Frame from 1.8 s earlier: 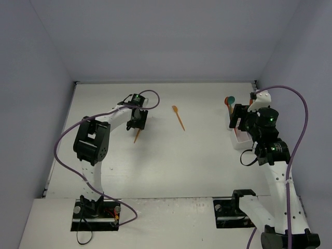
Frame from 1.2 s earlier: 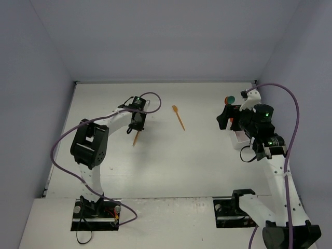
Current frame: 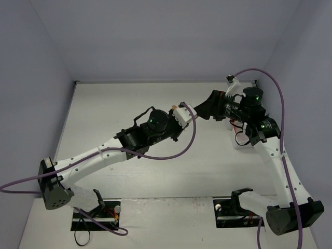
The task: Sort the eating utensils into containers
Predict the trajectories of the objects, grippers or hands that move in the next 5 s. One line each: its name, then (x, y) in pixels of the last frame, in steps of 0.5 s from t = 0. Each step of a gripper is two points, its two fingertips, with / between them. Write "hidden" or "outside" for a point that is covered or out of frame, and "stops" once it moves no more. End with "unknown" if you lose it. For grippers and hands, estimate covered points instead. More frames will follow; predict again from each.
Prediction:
orange plastic fork: (190, 121) (190, 121) (207, 112) (230, 107) (243, 116) (242, 124) (239, 127) (236, 128) (236, 128) hidden hidden
robot's left gripper: (186, 123)/(188, 125) (187, 123)/(188, 124) (177, 115)/(191, 129) (134, 123)/(150, 126) (119, 136)/(135, 137) (121, 136)/(137, 136) (122, 135)/(138, 135) (120, 135)/(137, 135) (110, 133)/(127, 134) (93, 140)/(112, 140) (88, 141)/(108, 141)
robot's right gripper: (192, 110)/(201, 110) (193, 112)/(195, 112) (200, 109)/(201, 109) (227, 104)/(228, 104) (242, 106)/(244, 107) (241, 120)/(242, 121) (238, 122)/(241, 123) (233, 114)/(244, 117) (199, 111)/(209, 110) (181, 120)/(190, 118) (175, 121)/(181, 120)

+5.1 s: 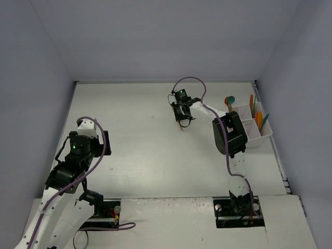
orange plastic spoon: (177, 117) (187, 137) (193, 153) (193, 153) (190, 151) hidden hidden (233, 116) (233, 115) (232, 113) (231, 112)
robot's left gripper: (88, 141)/(108, 141) (89, 141)/(108, 141) (91, 141)/(110, 141) (91, 141)/(110, 141) (91, 141)/(110, 141) (90, 141)/(110, 141) (90, 141)/(110, 141) (90, 141)/(109, 141) (91, 140)/(110, 141) (93, 140)/(112, 142) (95, 140)/(115, 142)
robot's right gripper: (177, 120)/(179, 120) (188, 143)/(190, 142) (188, 156)/(198, 155) (186, 147)/(192, 146) (191, 140)/(193, 139) (229, 101)/(231, 100) (243, 109)/(245, 109) (238, 115)/(240, 115) (237, 121)/(240, 121) (239, 118)/(246, 118) (251, 106)/(279, 109)

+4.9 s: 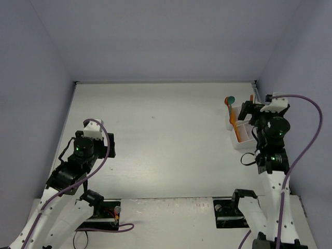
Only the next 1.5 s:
robot's left gripper: (94, 141)/(114, 142) (98, 129)/(118, 131) (106, 125)/(126, 129) (103, 126)/(123, 129)
robot's right gripper: (244, 103)/(268, 105) (269, 127)/(300, 136) (288, 143)/(318, 160) (289, 142)/(319, 159)

